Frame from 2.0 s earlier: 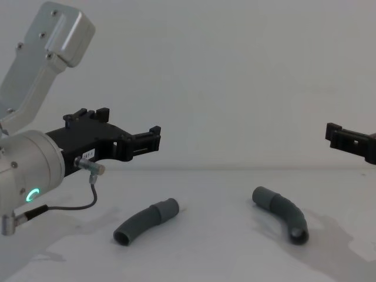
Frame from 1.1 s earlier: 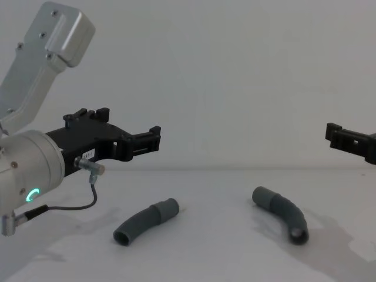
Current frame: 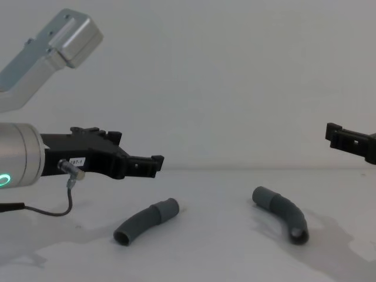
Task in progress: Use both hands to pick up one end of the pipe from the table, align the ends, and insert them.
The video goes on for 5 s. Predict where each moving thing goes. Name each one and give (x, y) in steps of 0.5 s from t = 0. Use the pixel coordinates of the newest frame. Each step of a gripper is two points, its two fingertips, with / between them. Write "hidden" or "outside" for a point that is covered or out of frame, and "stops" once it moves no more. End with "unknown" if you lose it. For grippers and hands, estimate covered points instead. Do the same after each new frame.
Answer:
gray hose with white connector: (150, 219) (150, 219) (150, 219) (150, 219) (150, 219) (150, 219) (150, 218) (147, 215) (143, 213) stops
left gripper: (159, 166)/(116, 139) (162, 183)/(123, 155) (162, 199)/(125, 170) (165, 208)/(129, 179) (168, 215)/(134, 186) (172, 218)/(137, 190) (172, 219)/(138, 194) (165, 216)/(143, 198) (160, 213)/(146, 200) stops

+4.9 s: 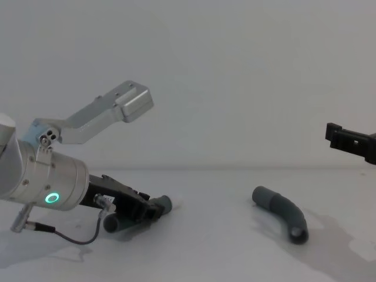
gray hose with open cuff: (284, 211) (284, 211) (284, 211) (284, 211) (284, 211) (284, 211) (284, 211) (282, 211) (279, 211) (273, 213) (271, 213)
right gripper: (330, 132)/(375, 123) (324, 136)/(375, 127) (302, 160)/(351, 151) (286, 175)/(332, 166) (273, 183)/(317, 175) (261, 193)/(304, 185) (248, 202)/(291, 195) (247, 207)/(290, 200) (248, 210)/(288, 204) (256, 210)/(280, 205) (266, 208)/(276, 205)

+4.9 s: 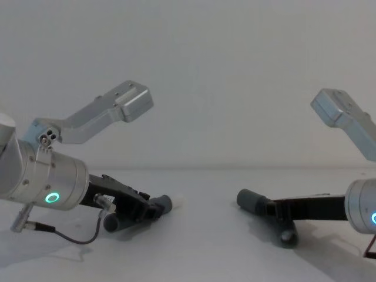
gray hose with white connector: (143, 213) (142, 210) (143, 202) (144, 172) (141, 150) (140, 136) (141, 132) (145, 136) (148, 140) (150, 144) (152, 147)
gray hose with open cuff: (271, 214) (272, 209) (273, 196) (280, 156) (291, 135) (300, 129) (299, 133) (296, 143) (294, 152) (291, 154) (288, 156)
left gripper: (159, 213)/(146, 200) (159, 210)/(146, 198) (160, 202)/(146, 190) (162, 171)/(148, 159) (160, 150)/(148, 137) (158, 137)/(148, 122) (157, 133)/(149, 117) (160, 137)/(154, 120) (162, 142)/(158, 124) (164, 145)/(160, 127) (166, 148)/(162, 130)
right gripper: (266, 209)/(276, 206) (266, 204)/(277, 200) (267, 190)/(278, 187) (271, 151)/(285, 148) (280, 129)/(295, 126) (287, 123)/(301, 119) (284, 127)/(297, 122) (280, 136)/(293, 131) (277, 146)/(288, 140) (274, 148)/(285, 142) (271, 150)/(282, 144)

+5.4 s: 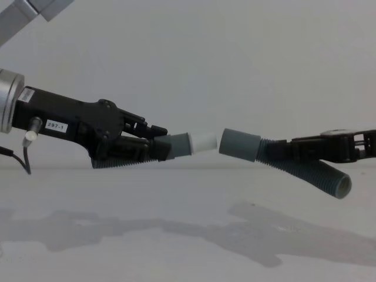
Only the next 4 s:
gray hose with white connector: (154, 149) (156, 149) (158, 149) (159, 150) (161, 147) (162, 149) (161, 151) (160, 154) (160, 155)
left gripper: (168, 151)/(164, 132) (170, 151)/(166, 133) (171, 151)/(167, 133) (172, 151)/(168, 133) (175, 149)/(170, 131) (175, 151)/(171, 132) (174, 153)/(171, 134) (173, 155)/(170, 137) (173, 157)/(171, 137)

